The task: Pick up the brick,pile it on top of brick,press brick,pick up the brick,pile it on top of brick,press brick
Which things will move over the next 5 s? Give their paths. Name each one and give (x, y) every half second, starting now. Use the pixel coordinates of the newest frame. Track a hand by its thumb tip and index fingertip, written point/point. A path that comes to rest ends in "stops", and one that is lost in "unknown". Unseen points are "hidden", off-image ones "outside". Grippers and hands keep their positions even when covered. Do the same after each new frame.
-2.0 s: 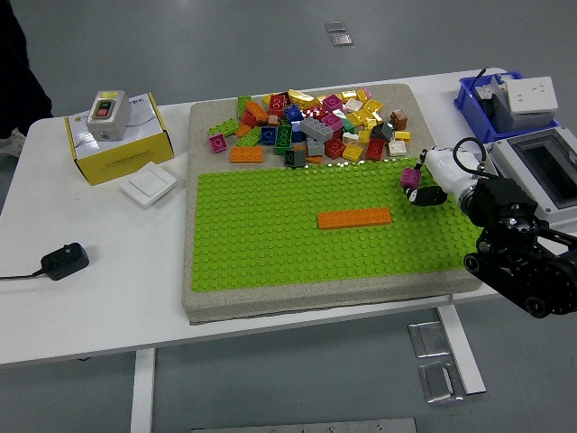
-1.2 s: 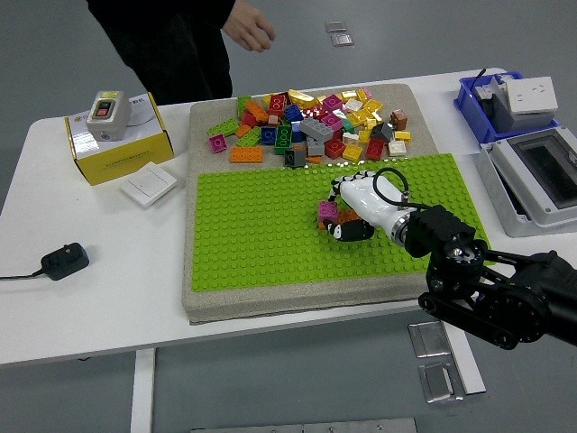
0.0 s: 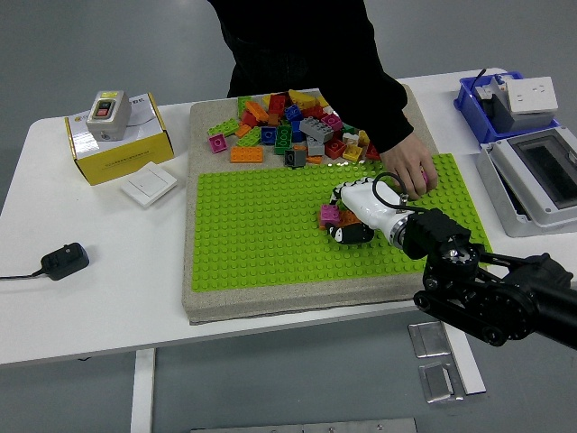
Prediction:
white and black robot hand: (328, 226)/(333, 203) (327, 227)/(331, 205) (327, 228)/(331, 206) (327, 227)/(331, 205) (327, 227)/(331, 205) (328, 226)/(330, 203) (328, 225)/(328, 202) (328, 223)/(327, 202) (328, 207)/(326, 188) (327, 220)/(325, 201) (328, 226)/(324, 207)
human hand on the left: (424, 171)/(433, 187) (356, 51)/(352, 62) (25, 27)/(24, 36) (32, 41)/(25, 49) outside outside outside outside outside outside outside

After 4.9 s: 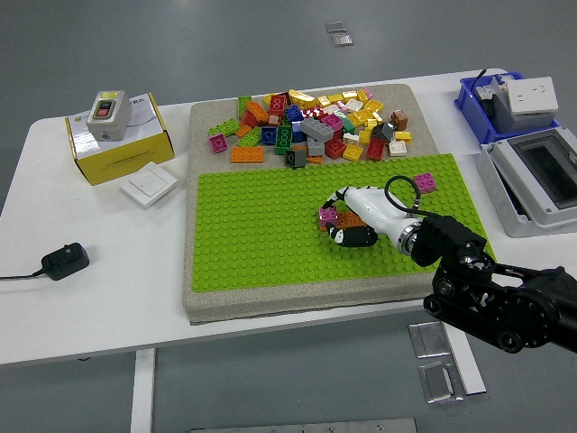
white and black robot hand: (328, 226)/(325, 207) (328, 229)/(324, 208) (327, 228)/(323, 208) (365, 176)/(363, 152) (418, 174)/(420, 139) (444, 187)/(445, 145) (432, 193)/(431, 154) (426, 187)/(425, 150) (418, 158)/(417, 118) (417, 179)/(415, 147) (423, 193)/(422, 165)

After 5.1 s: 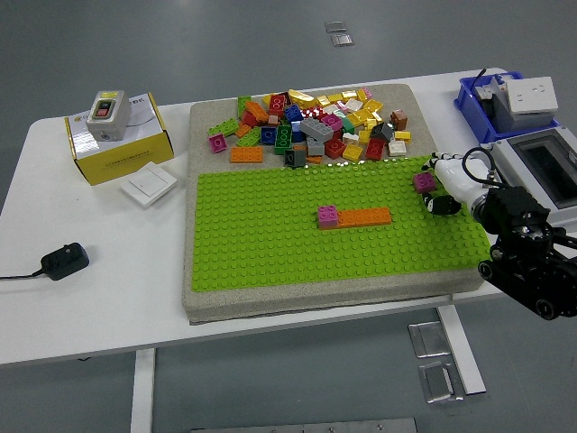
magenta square brick: (425, 182) (425, 182) (425, 182) (426, 181) (426, 172) (369, 193) (351, 202) (350, 210) stops
magenta square brick: (332, 123) (332, 123) (332, 123) (332, 123) (332, 123) (332, 123) (332, 123) (332, 123) hidden (449, 178) (447, 184)
white and black robot hand: (425, 195)/(424, 168) (425, 195)/(423, 168) (425, 195)/(423, 169) (424, 193)/(424, 170) (424, 182)/(426, 161) (369, 203)/(367, 180) (351, 213)/(349, 190) (349, 219)/(348, 198) (347, 221)/(347, 199) stops
human hand on the left: outside outside outside outside outside outside (118, 78)/(122, 89) (292, 60)/(285, 67) (350, 112)/(354, 120) (445, 172)/(452, 186) (379, 79)/(376, 89)

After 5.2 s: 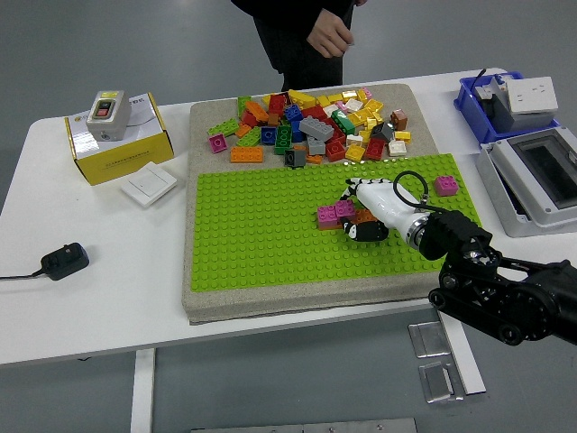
white and black robot hand: (343, 220)/(343, 198) (344, 222)/(343, 201) (344, 224)/(343, 202) (344, 226)/(343, 204) (344, 225)/(343, 204) (344, 223)/(343, 202) (346, 221)/(342, 197) (350, 216)/(343, 188) (352, 218)/(347, 199) (352, 222)/(348, 209) (351, 221)/(348, 209)
human hand on the left: (352, 41)/(345, 50) (105, 4)/(102, 7) (159, 59)/(153, 69) outside outside outside outside outside outside outside outside
human hand on the right: (356, 3)/(361, 5) (306, 26)/(313, 32) outside outside outside outside outside outside outside outside outside

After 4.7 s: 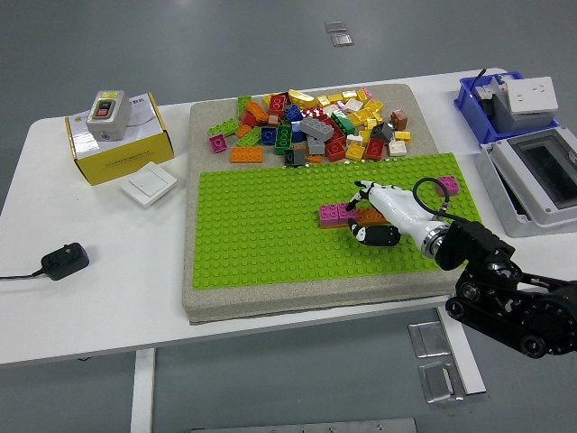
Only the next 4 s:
white and black robot hand: (352, 221)/(348, 208) (352, 221)/(349, 209) (357, 219)/(352, 207) (357, 216)/(353, 203) (364, 198)/(363, 185) (432, 162)/(434, 140) (466, 155)/(482, 112) (442, 149)/(456, 109) (458, 190)/(459, 150)

